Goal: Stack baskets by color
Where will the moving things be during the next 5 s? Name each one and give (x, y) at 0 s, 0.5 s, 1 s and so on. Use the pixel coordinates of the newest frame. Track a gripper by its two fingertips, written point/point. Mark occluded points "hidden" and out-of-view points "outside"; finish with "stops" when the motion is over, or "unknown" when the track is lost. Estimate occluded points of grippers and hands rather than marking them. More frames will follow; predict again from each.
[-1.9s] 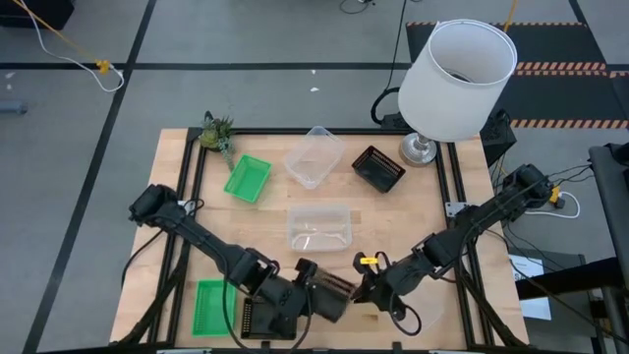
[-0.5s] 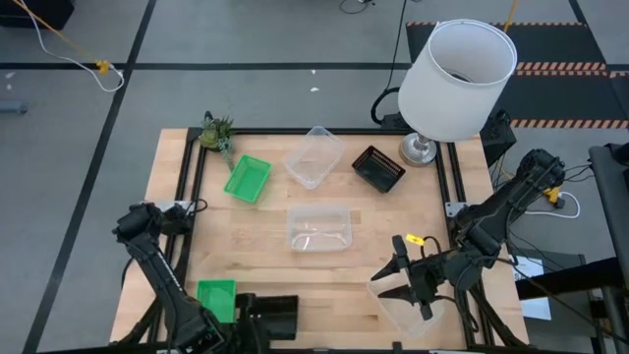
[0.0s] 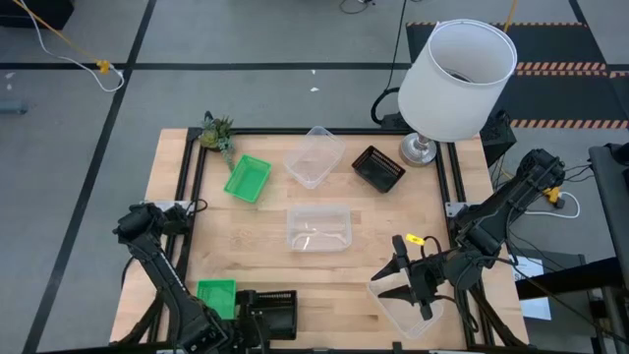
clear plastic container: (406, 300) (406, 300) (406, 300) (406, 300) (406, 300) (406, 300) (406, 300) (403, 301) (393, 300) (384, 301) (374, 298)
robot's left gripper: (269, 329)/(269, 330) (271, 332)/(271, 335) (272, 329)/(271, 339) (286, 312)/(285, 321) (292, 300)/(292, 309) (299, 299)/(300, 309) (306, 296)/(306, 306) (306, 297)/(307, 307) (306, 297)/(307, 307) (312, 299)/(313, 310) (331, 282)/(333, 292)
robot's right gripper: (378, 295)/(372, 279) (378, 295)/(372, 279) (378, 295)/(372, 279) (377, 290)/(372, 274) (393, 322)/(390, 308) (405, 302)/(400, 289) (392, 269)/(390, 259) (389, 262)/(388, 260) (388, 261)/(387, 256) (391, 260)/(391, 260) (386, 279)/(386, 279)

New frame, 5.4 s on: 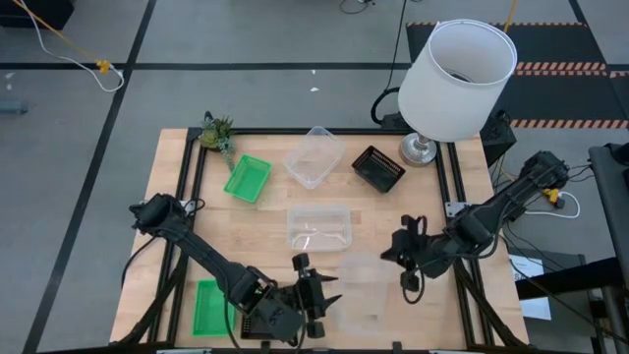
clear plastic container: (364, 293) (354, 266) (352, 250) (352, 248) (344, 245) (339, 244) (334, 243) (328, 246) (320, 253) (317, 244) (317, 233)
robot's left gripper: (338, 279)/(342, 295) (339, 241)/(350, 264) (334, 229)/(340, 240) (332, 225)/(338, 236) (327, 227)/(328, 228) (323, 226)/(327, 233) (325, 226)/(326, 227) (325, 232)/(325, 232) (320, 225)/(320, 225) (321, 204)/(321, 204) (323, 205)/(323, 205)
robot's right gripper: (381, 256)/(381, 256) (378, 232)/(378, 231) (378, 221)/(378, 221) (376, 221)/(376, 221) (373, 225)/(373, 225) (371, 228)/(371, 228) (370, 229)/(370, 229) (369, 242)/(369, 239) (388, 267)/(387, 260) (392, 266)/(390, 260) (393, 265)/(392, 259)

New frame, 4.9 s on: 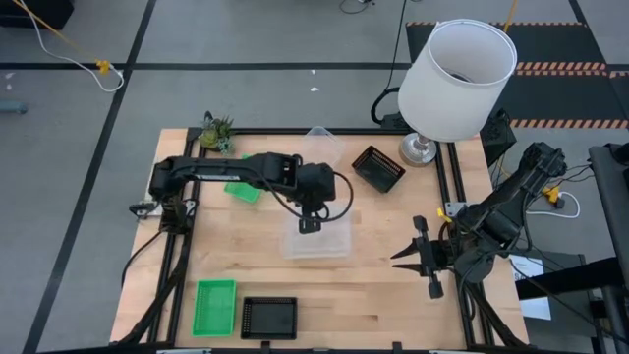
robot's left gripper: (322, 206)/(322, 206) (322, 203)/(322, 203) (324, 197)/(324, 197) (324, 199)/(324, 199) (324, 199)/(324, 201) (325, 198)/(326, 206) (316, 209)/(318, 219) (300, 214)/(302, 220) (270, 206)/(271, 206) (269, 208)/(270, 210) (271, 217)/(272, 221)
robot's right gripper: (393, 265)/(392, 259) (393, 265)/(392, 259) (393, 265)/(392, 259) (393, 265)/(392, 259) (393, 265)/(392, 259) (393, 265)/(392, 259) (392, 264)/(391, 258) (389, 259)/(388, 252) (382, 237)/(382, 231) (378, 205)/(380, 200) (373, 191)/(374, 186)

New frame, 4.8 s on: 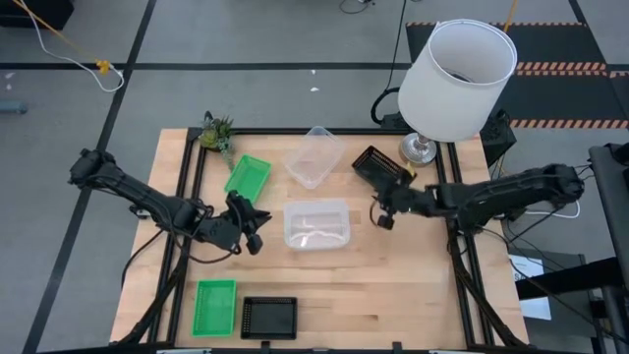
black slotted basket: (378, 169) (378, 169) (382, 167) (373, 169) (360, 175) (345, 187) (324, 220) (318, 227) (317, 228) (316, 229) (300, 267)
robot's left gripper: (271, 214)/(272, 217) (271, 220)/(273, 223) (273, 219)/(274, 222) (273, 218)/(274, 222) (275, 219)/(276, 222) (293, 229)/(294, 238) (319, 240)/(324, 259) (312, 240)/(315, 258) (317, 241)/(319, 254) (318, 250)/(318, 251) (305, 286)/(305, 287)
robot's right gripper: (372, 195)/(374, 190) (377, 189)/(381, 181) (381, 188)/(385, 181) (381, 187)/(381, 187) (370, 190)/(370, 190) (362, 208)/(362, 208) (343, 236)/(343, 236) (336, 245)/(336, 244) (336, 245)/(336, 245) (337, 248)/(336, 245) (357, 288)/(353, 272)

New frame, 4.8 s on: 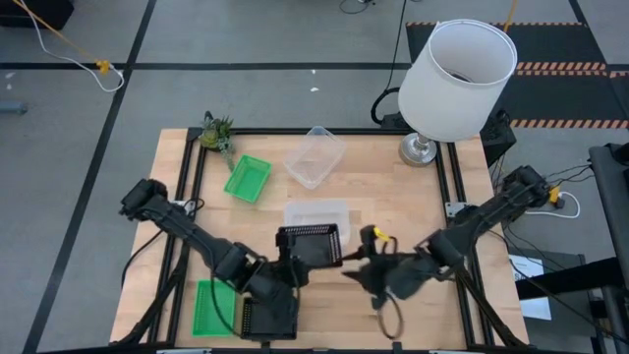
black slotted basket: (311, 247) (283, 297) (271, 326) (274, 330) (273, 324) (272, 320) (271, 317) stops
robot's left gripper: (312, 267)/(312, 268) (283, 319)/(283, 320) (269, 352)/(269, 352) outside (273, 350)/(273, 350) (272, 340)/(272, 341) (271, 333)/(270, 336) (271, 329)/(270, 340) (268, 315)/(268, 325) (280, 266)/(280, 274) (292, 228)/(294, 236)
robot's right gripper: (342, 271)/(340, 259) (372, 291)/(368, 275) (371, 284)/(369, 269) stops

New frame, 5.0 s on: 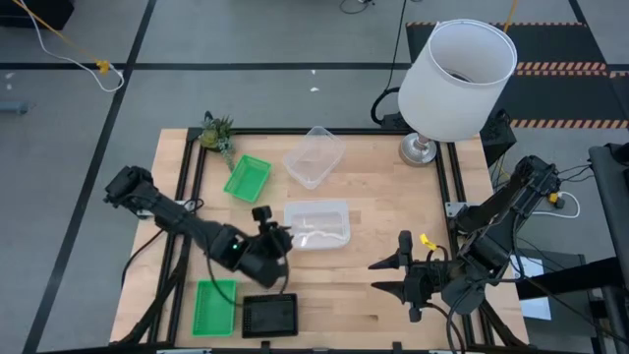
clear plastic container: (314, 157) (314, 157) (314, 157) (314, 157) (314, 157) (314, 157) (316, 155) (313, 158) (303, 190) (299, 214) (308, 220)
robot's left gripper: (292, 228)/(294, 236) (294, 191)/(296, 198) (286, 152)/(291, 159) (286, 147)/(297, 154) (287, 150)/(298, 157) (285, 151)/(295, 158) (292, 152)/(293, 152) (286, 150)/(287, 150) (276, 178)/(276, 178) (274, 200)/(274, 201) (292, 202)/(292, 202)
robot's right gripper: (371, 283)/(370, 268) (368, 270)/(366, 256) (369, 230)/(368, 219) (371, 215)/(373, 202) stops

